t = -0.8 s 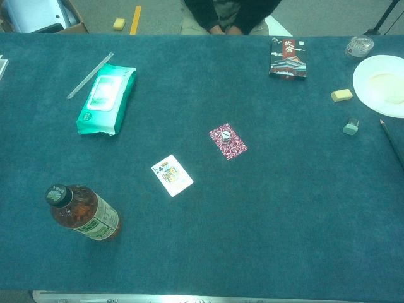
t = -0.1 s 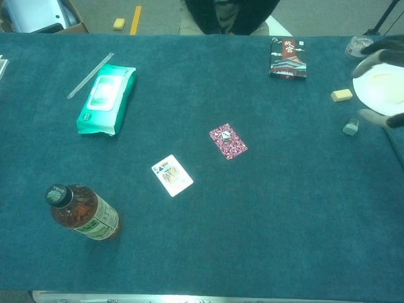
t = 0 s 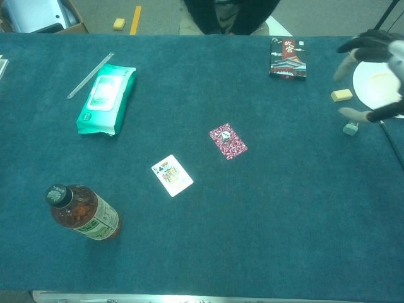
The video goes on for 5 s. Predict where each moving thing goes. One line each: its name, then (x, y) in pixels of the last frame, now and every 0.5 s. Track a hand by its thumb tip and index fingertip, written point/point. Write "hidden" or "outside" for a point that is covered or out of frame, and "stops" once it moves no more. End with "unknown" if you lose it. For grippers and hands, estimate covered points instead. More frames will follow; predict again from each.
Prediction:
white die: (226, 136) (226, 136) (226, 136) (226, 136) (226, 137) (227, 137) (229, 133) (257, 122) (279, 112) (208, 121) (185, 125)
five-fingered robot hand: (340, 110)/(335, 79) (271, 117)/(266, 93) (241, 129)/(237, 114) (232, 139)/(227, 126) (227, 143)/(223, 131) (226, 142)/(224, 132) (226, 138)/(226, 128) (254, 127)/(254, 117) (276, 117)/(277, 107) (272, 78)/(266, 11) (353, 93)/(355, 27)

